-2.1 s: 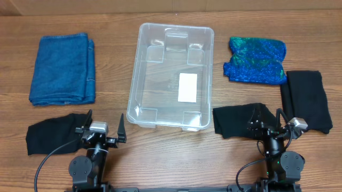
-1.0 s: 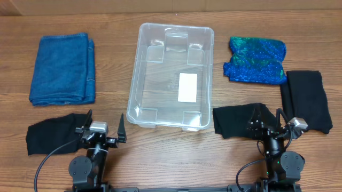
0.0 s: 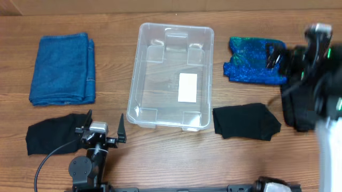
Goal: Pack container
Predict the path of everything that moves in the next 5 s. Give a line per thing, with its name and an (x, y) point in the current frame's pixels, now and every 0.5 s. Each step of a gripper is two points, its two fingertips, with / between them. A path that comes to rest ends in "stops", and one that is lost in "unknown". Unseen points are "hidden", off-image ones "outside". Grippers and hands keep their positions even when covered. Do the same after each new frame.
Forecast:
blue-green sequined cloth: (255, 61) (255, 61) (255, 61) (253, 61) (245, 60) (249, 55) (251, 37) (180, 43) (165, 50) (167, 57) (175, 66)
robot's right gripper: (266, 47)/(295, 50) (280, 45)/(304, 52) (269, 61)/(290, 67) (260, 62)/(277, 68) (253, 64)/(265, 71) (260, 60)/(260, 61) (276, 15)/(276, 16) (185, 34)/(185, 34) (168, 40)/(169, 40) (166, 47)/(170, 48) (189, 40)/(210, 41)

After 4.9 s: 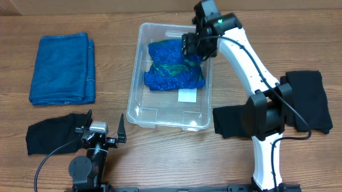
thick folded black cloth: (306, 101) (306, 101) (306, 101) (306, 101) (306, 101) (306, 101) (283, 82) (266, 67) stops
robot's right gripper: (185, 49)/(204, 51) (195, 47)/(209, 47) (277, 35)/(303, 53) (331, 78)/outside (324, 98)/(324, 98) (316, 110)/(316, 110) (295, 87)/(295, 87) (263, 55)/(267, 65) (280, 67)/(297, 80) (269, 71)/(286, 81) (265, 67)/(281, 77)

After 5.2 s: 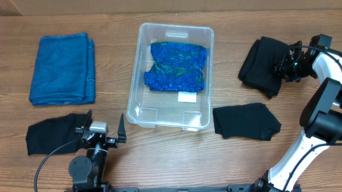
thick folded black cloth: (265, 67) (258, 56) (242, 52) (187, 75) (155, 92) (158, 96) (164, 95) (164, 95) (161, 94) (152, 88) (145, 86)
robot's right gripper: (269, 70)/(275, 74) (279, 51)/(278, 54) (244, 58)/(245, 58) (169, 72)/(173, 72) (152, 83)/(156, 84) (172, 97)/(187, 99) (178, 91)/(197, 92) (170, 102)/(192, 104) (168, 104)/(174, 105) (151, 84)/(154, 84) (145, 89)/(148, 89)

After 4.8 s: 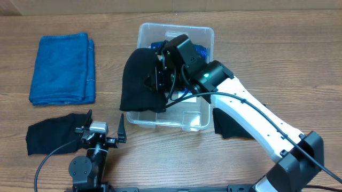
thick folded black cloth: (144, 81) (147, 94) (159, 97) (163, 99) (161, 99) (161, 102) stops
clear plastic bin: (172, 76) (172, 76) (172, 76) (171, 77) (171, 78) (171, 81) stops
robot's right gripper: (145, 84)/(148, 84) (149, 98)/(152, 98) (168, 108)/(192, 105) (181, 91)/(190, 91) (174, 117)/(174, 117) (167, 101)/(168, 101) (153, 122)/(154, 122) (154, 118)/(154, 118) (175, 92)/(176, 92) (190, 98)/(192, 98) (182, 117)/(183, 117)

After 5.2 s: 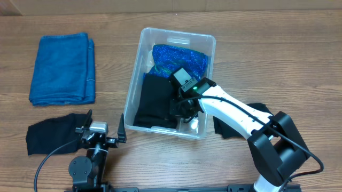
thick folded black cloth: (158, 102) (153, 101) (159, 103) (161, 104) (163, 104) (163, 104) (165, 110) (162, 103) (161, 99) stops
robot's right gripper: (174, 114)/(176, 115) (173, 118)/(175, 119) (204, 84)/(209, 85) (209, 82)/(217, 82) (213, 85)/(225, 85) (214, 86)/(218, 86) (213, 81)/(214, 81) (208, 73)/(209, 73) (207, 67)/(217, 68) (271, 61)/(292, 76) (251, 113)/(260, 138)

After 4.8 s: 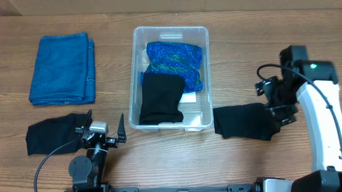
small black cloth: (246, 122) (246, 122) (245, 121) (244, 119) (232, 107) (204, 90) (193, 87) (194, 93) (195, 96) stops
robot's right gripper: (261, 98)/(275, 124) (246, 119)/(253, 144) (247, 114)/(252, 138) (247, 116)/(250, 132) (252, 72)/(254, 75) (216, 71)/(219, 71) (193, 82)/(197, 82) (185, 92)/(206, 95) (196, 79)/(202, 80) (200, 93)/(200, 93) (194, 82)/(196, 82)

